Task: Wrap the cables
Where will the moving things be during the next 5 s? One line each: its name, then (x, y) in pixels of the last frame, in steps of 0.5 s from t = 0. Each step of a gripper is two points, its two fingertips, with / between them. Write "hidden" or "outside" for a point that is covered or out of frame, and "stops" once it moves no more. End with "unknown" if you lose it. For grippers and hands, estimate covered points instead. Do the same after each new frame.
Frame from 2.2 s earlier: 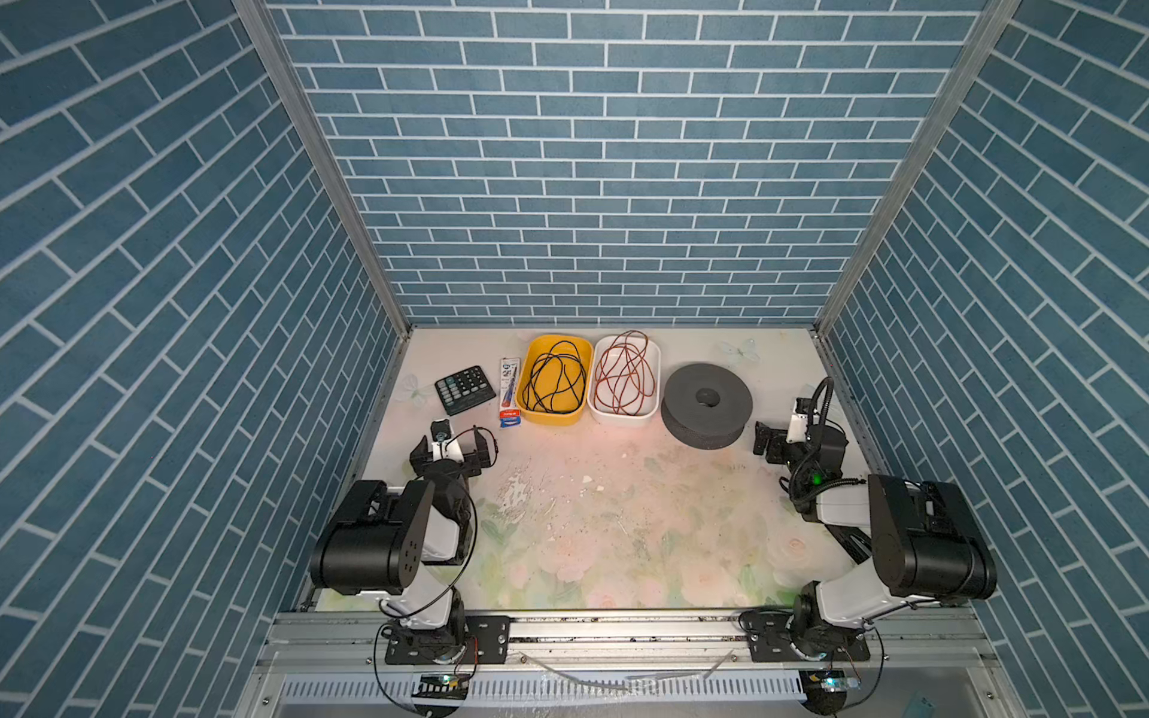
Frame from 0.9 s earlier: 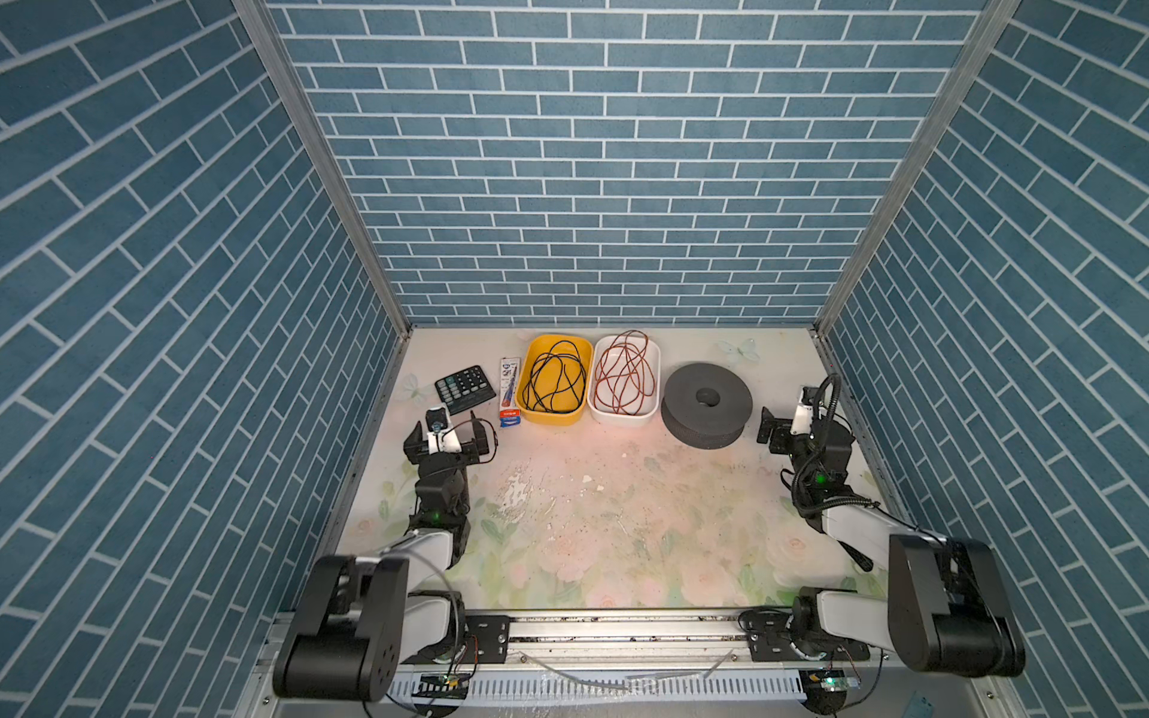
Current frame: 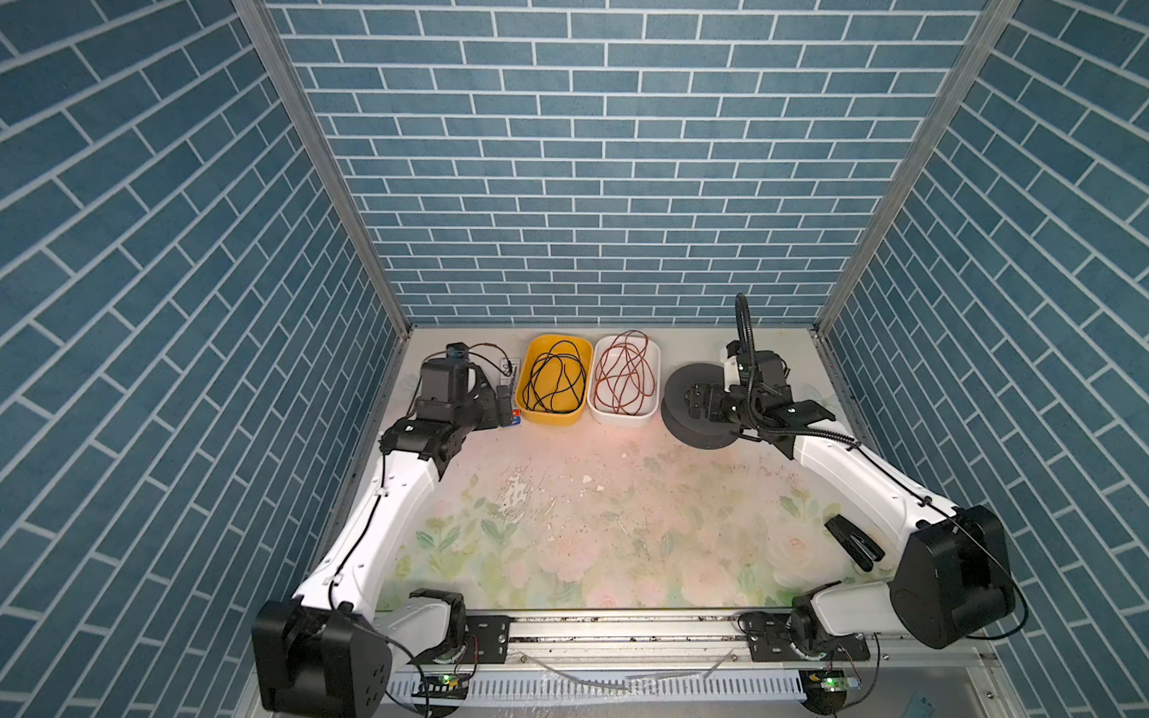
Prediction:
robot's left gripper: (464, 402)/(510, 397) (531, 389)/(565, 390) (557, 378)/(585, 380) (555, 391)/(581, 394) (561, 388)/(571, 389) (563, 386)/(565, 386) (558, 351)/(561, 351) (559, 328)/(562, 329) (562, 300)/(565, 301) (562, 294)/(565, 295) (550, 301)/(553, 302)
robot's right gripper: (685, 396)/(725, 399) (661, 409)/(700, 408) (667, 418)/(707, 417) (668, 421)/(708, 420) (667, 424)/(707, 423) (669, 427)/(708, 425) (670, 427)/(710, 426) (665, 427)/(703, 424) (654, 429)/(690, 424) (616, 412)/(649, 409) (584, 393)/(609, 393)

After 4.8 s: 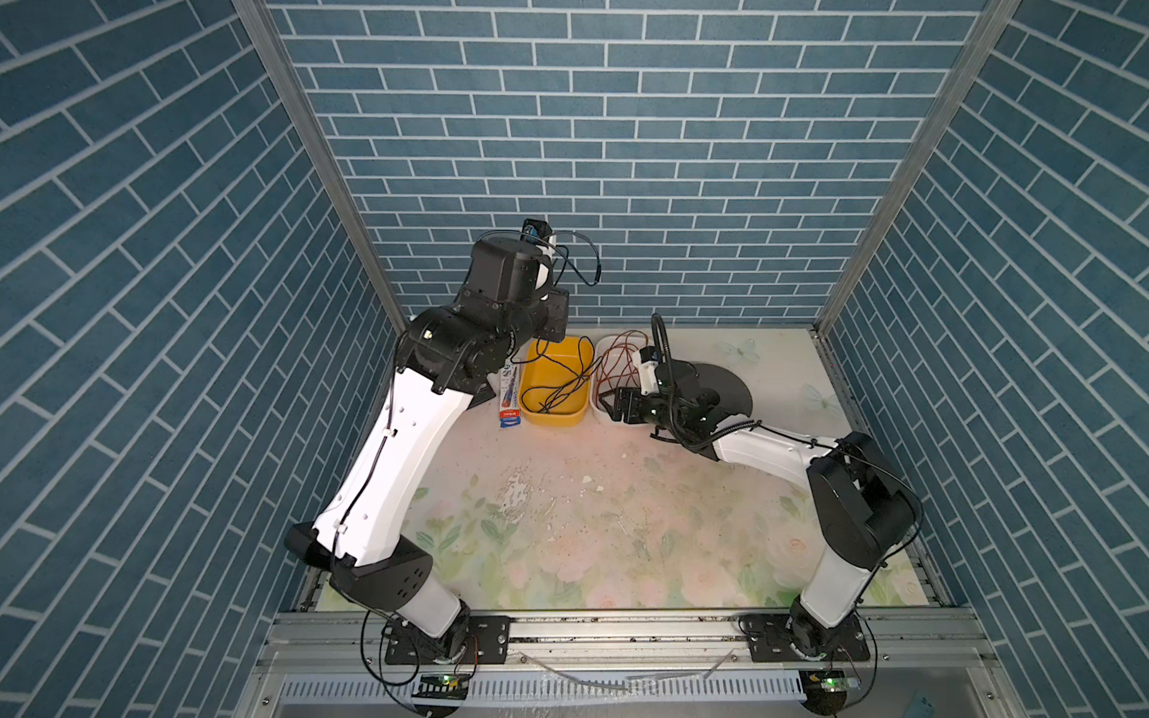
black cable: (560, 375) (559, 375) (558, 374) (558, 373) (569, 370) (594, 397) (597, 437) (600, 477) (601, 494) (598, 494) (587, 497)
robot's left gripper: (551, 297)/(555, 297) (552, 306)/(555, 306) (543, 306)/(546, 307) (530, 316)/(534, 317) (513, 335)/(517, 335) (504, 357)/(507, 357) (527, 417)/(530, 417) (514, 434)/(517, 434) (521, 441)/(524, 442) (521, 445)/(554, 449) (514, 452)/(547, 456)
robot's right gripper: (599, 397)/(625, 397) (566, 386)/(594, 386) (564, 370)/(581, 372) (573, 373)/(574, 373) (580, 342)/(581, 342) (624, 366)/(625, 365) (667, 445)/(669, 444) (666, 486)/(705, 469) (684, 490)/(718, 481) (679, 495)/(714, 486) (674, 494)/(709, 485)

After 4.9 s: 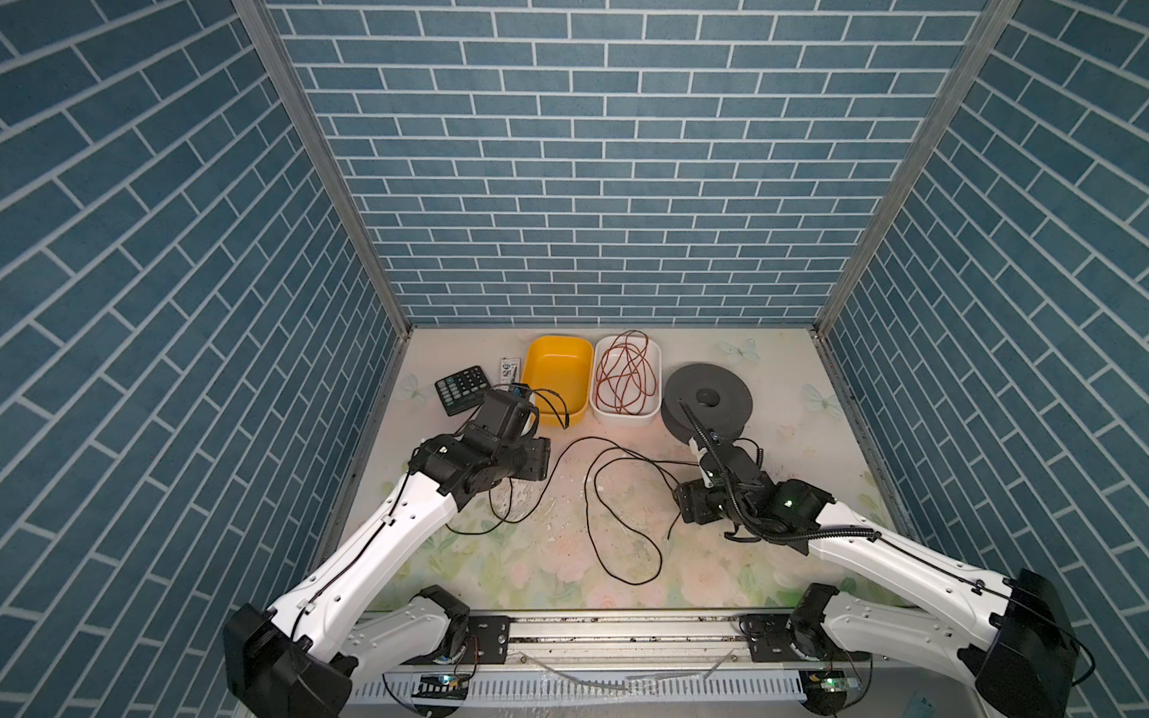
black cable: (587, 497) (587, 497) (587, 497) (587, 497) (586, 494) (585, 492) (585, 491) (585, 490) (584, 495) (573, 497) (563, 496)
robot's left gripper: (516, 450)/(549, 454) (524, 467)/(554, 470) (536, 463)/(564, 465) (536, 466)/(564, 468) (572, 427)/(601, 436) (611, 416)/(630, 436) (623, 425)/(636, 444) (624, 428)/(626, 430) (598, 419)/(599, 419) (528, 429)/(530, 430) (500, 440)/(502, 440)
robot's right gripper: (675, 495)/(709, 485) (686, 502)/(717, 497) (665, 513)/(689, 512) (677, 516)/(678, 516) (674, 472)/(675, 472) (664, 466)/(665, 465) (649, 459)/(650, 458) (652, 443)/(653, 442) (678, 430)/(704, 423) (733, 435)/(755, 450) (734, 412)/(747, 431)

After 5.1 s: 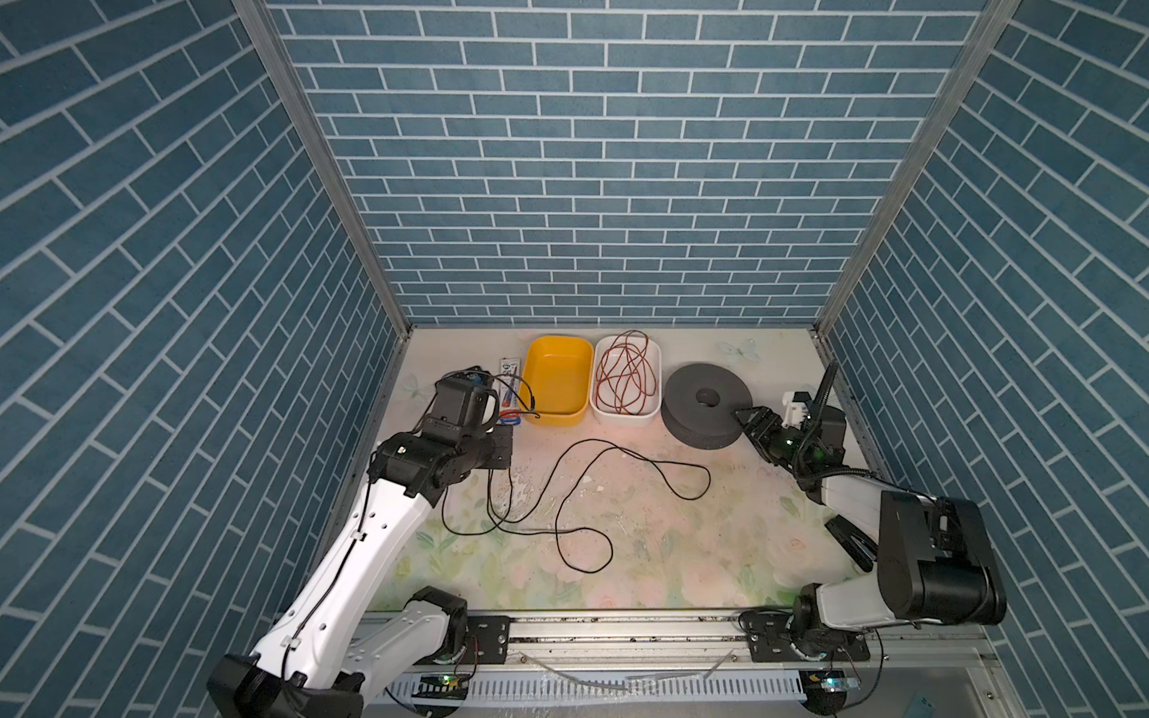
robot's left gripper: (501, 440)/(503, 440) (510, 443)/(511, 443) (514, 444)/(515, 444) (513, 445)/(515, 445) (540, 444)/(541, 444) (542, 443)/(543, 443) (543, 443)/(544, 443) (544, 444)/(546, 444) (545, 444)/(546, 444) (548, 443)/(549, 443) (562, 423)/(563, 422)
robot's right gripper: (734, 411)/(746, 429) (728, 407)/(731, 423) (731, 400)/(732, 403) (742, 392)/(742, 392) (721, 397)/(723, 398) (689, 391)/(690, 391) (682, 389)/(683, 389) (677, 386)/(683, 386) (671, 386)/(686, 387) (663, 385)/(690, 385) (645, 397)/(678, 389)

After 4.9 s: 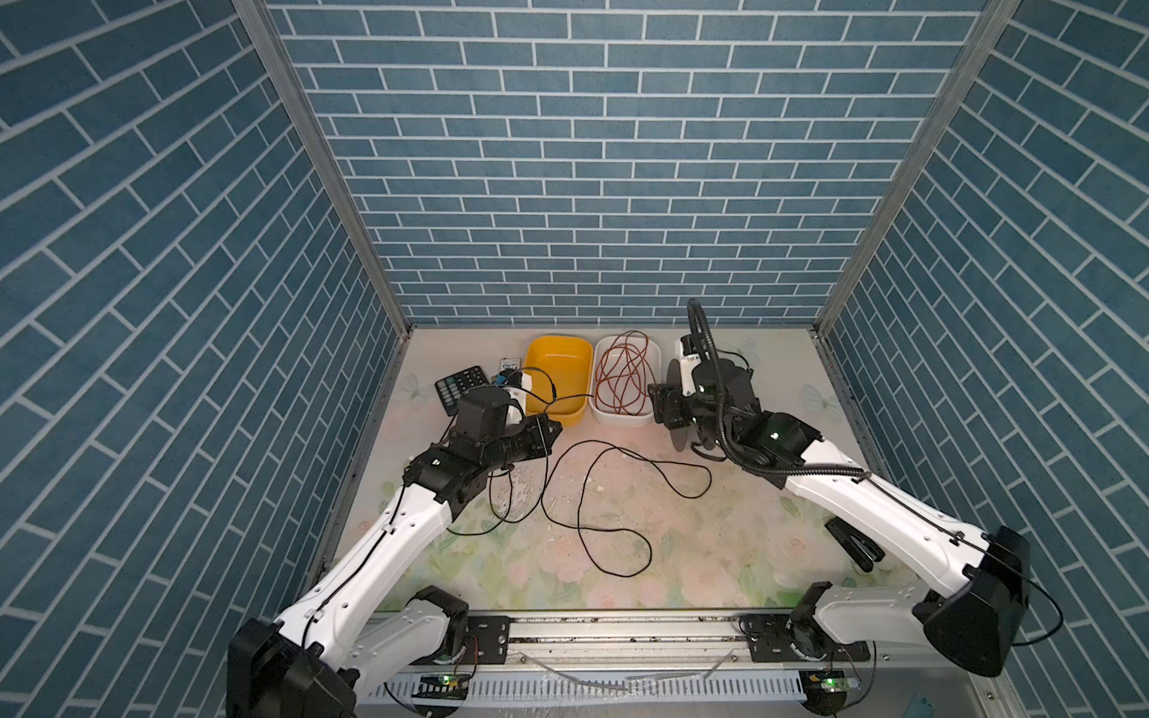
black cable: (582, 492) (583, 485) (583, 485) (586, 486) (598, 493) (617, 505) (635, 511) (637, 512) (637, 512) (635, 509) (627, 505)
robot's left gripper: (561, 427)/(562, 427) (569, 394)/(570, 394) (569, 389)/(570, 388) (566, 393)/(572, 390) (545, 396)/(581, 386) (598, 411)/(641, 412) (652, 412)/(698, 420) (665, 415)/(698, 425) (675, 418)/(683, 421) (666, 412)/(674, 416) (661, 414)/(663, 415)
robot's right gripper: (649, 388)/(683, 381) (596, 453)/(623, 432) (564, 452)/(586, 435) (566, 423)/(567, 422) (624, 405)/(625, 404) (703, 436)/(705, 436) (768, 450)/(770, 450) (773, 452)/(775, 452) (776, 451)/(777, 451) (769, 444)/(770, 444) (722, 436)/(723, 436)

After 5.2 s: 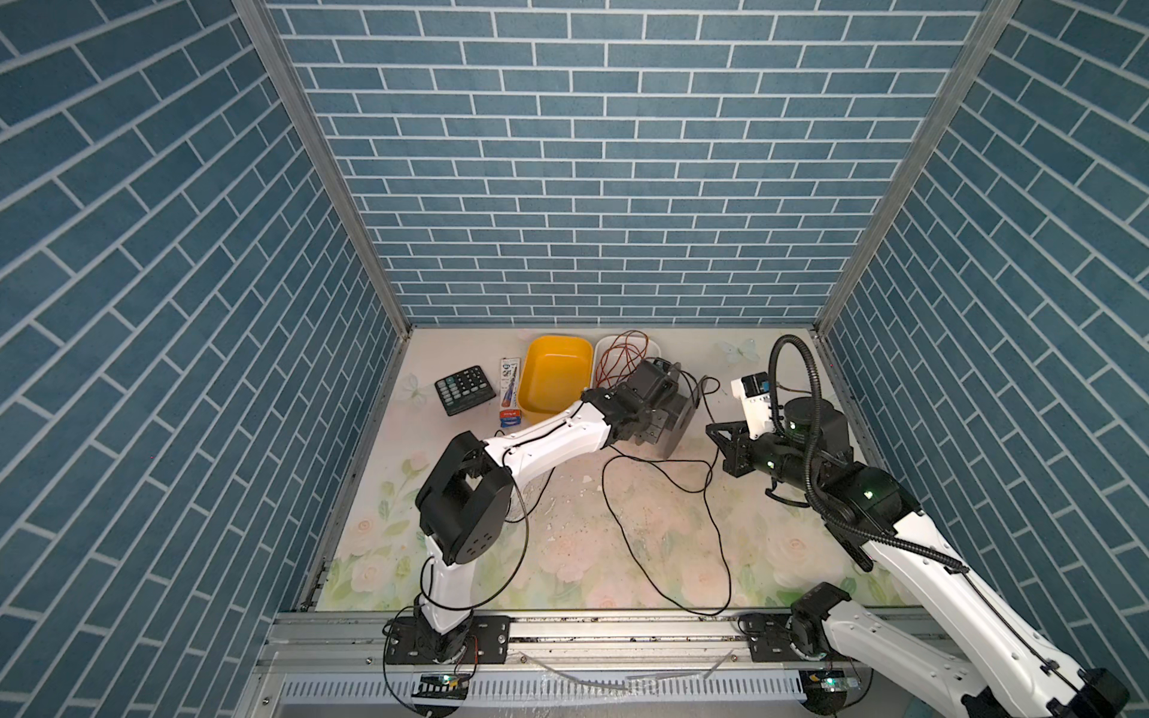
robot's left gripper: (647, 415)/(649, 416) (621, 422)/(623, 423) (606, 426)/(623, 434) (588, 411)/(617, 422) (609, 399)/(639, 413) (618, 392)/(645, 407) (619, 382)/(643, 400) (636, 376)/(654, 396) (652, 384)/(653, 385) (643, 374)/(660, 398) (652, 363)/(668, 385)
robot's right gripper: (708, 428)/(709, 428) (686, 409)/(687, 409) (667, 411)/(667, 411) (664, 411)/(664, 411) (660, 421)/(660, 421) (658, 428)/(658, 428) (657, 419)/(657, 419) (659, 413)/(660, 414) stops

